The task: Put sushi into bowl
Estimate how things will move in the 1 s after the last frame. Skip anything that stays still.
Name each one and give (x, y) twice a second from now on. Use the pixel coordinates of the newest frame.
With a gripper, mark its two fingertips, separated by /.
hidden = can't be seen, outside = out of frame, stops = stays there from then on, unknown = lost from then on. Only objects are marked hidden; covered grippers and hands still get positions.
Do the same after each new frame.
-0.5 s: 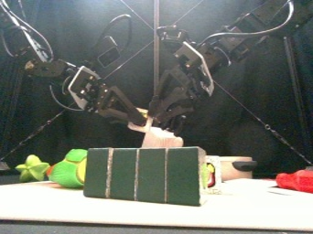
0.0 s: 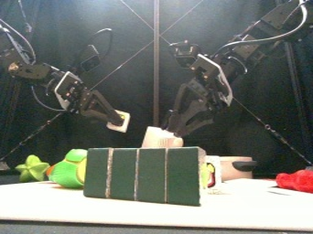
white sushi piece with green center: (119, 121) (108, 140) hidden
left gripper: (121, 124)/(118, 119) (111, 143)/(108, 139) (112, 155)/(108, 152)
right gripper: (169, 130)/(177, 136) (177, 138)/(186, 144) (179, 140)/(188, 145)

